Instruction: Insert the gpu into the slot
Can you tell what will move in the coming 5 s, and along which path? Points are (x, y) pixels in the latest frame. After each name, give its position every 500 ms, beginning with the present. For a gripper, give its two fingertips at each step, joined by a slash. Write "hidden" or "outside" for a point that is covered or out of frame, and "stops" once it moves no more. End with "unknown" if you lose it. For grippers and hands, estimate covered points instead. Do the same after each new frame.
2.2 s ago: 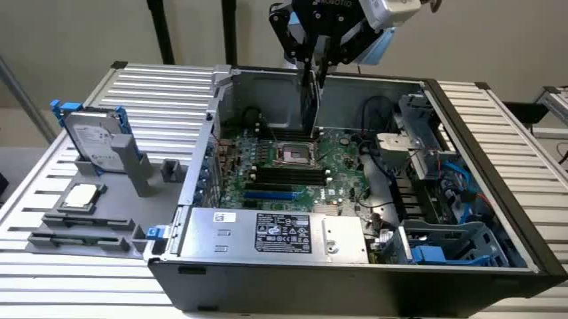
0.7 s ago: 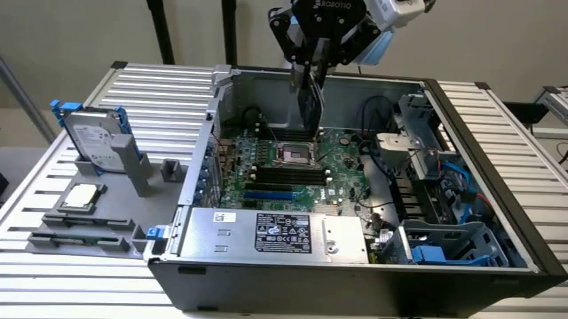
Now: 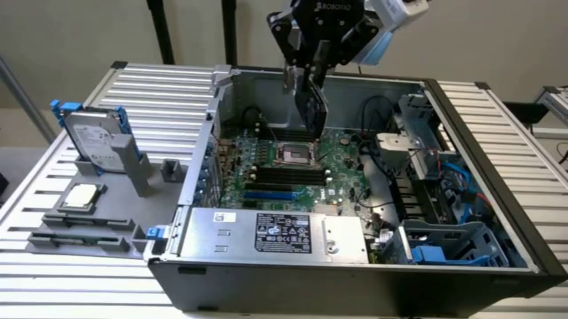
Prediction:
graphics card with black cooler: (307, 101) (307, 101) (306, 100) (304, 100) (303, 100) (301, 100) (300, 100) (299, 101) stops
gripper: (313, 87)/(302, 87) (313, 87)/(302, 88) (312, 88)/(301, 89) (311, 89)/(301, 91) (310, 89)/(301, 92) (309, 90)/(301, 94) (309, 91)/(301, 95) (308, 92)/(301, 96) stops

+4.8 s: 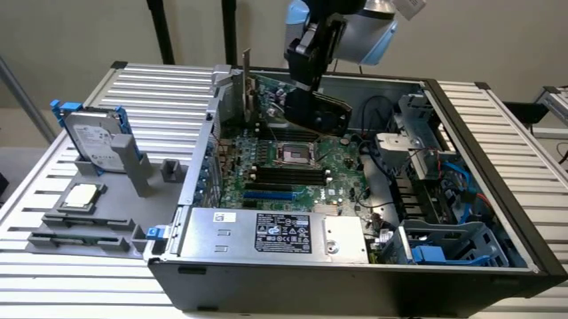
graphics card with black cooler: (296, 104) (296, 105) (295, 107) (294, 110) (294, 113) (291, 117) (288, 121) (286, 127) (284, 133) (282, 139) (279, 145)
gripper: (307, 95)/(302, 100) (306, 96)/(303, 102) (306, 97)/(303, 103) (305, 99)/(304, 105) (304, 100)/(303, 107) (299, 105)/(299, 111) (298, 110)/(297, 117) (297, 117)/(296, 124) (296, 123)/(296, 130) (294, 130)/(294, 137) (290, 135)/(290, 142)

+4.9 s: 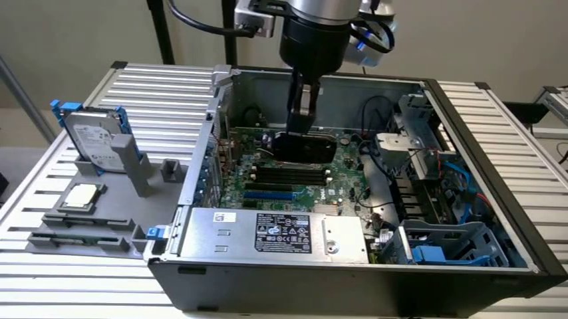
graphics card with black cooler: (280, 144) (276, 150) (273, 155) (271, 159) (271, 161) (271, 162) (270, 165) (269, 168) (268, 170) stops
gripper: (291, 134)/(291, 141) (287, 139)/(286, 147) (283, 144)/(283, 152) (282, 150)/(282, 157) (281, 151)/(281, 159) (281, 152)/(281, 159) (281, 155)/(281, 162) (280, 158)/(280, 166) (280, 162)/(279, 169) stops

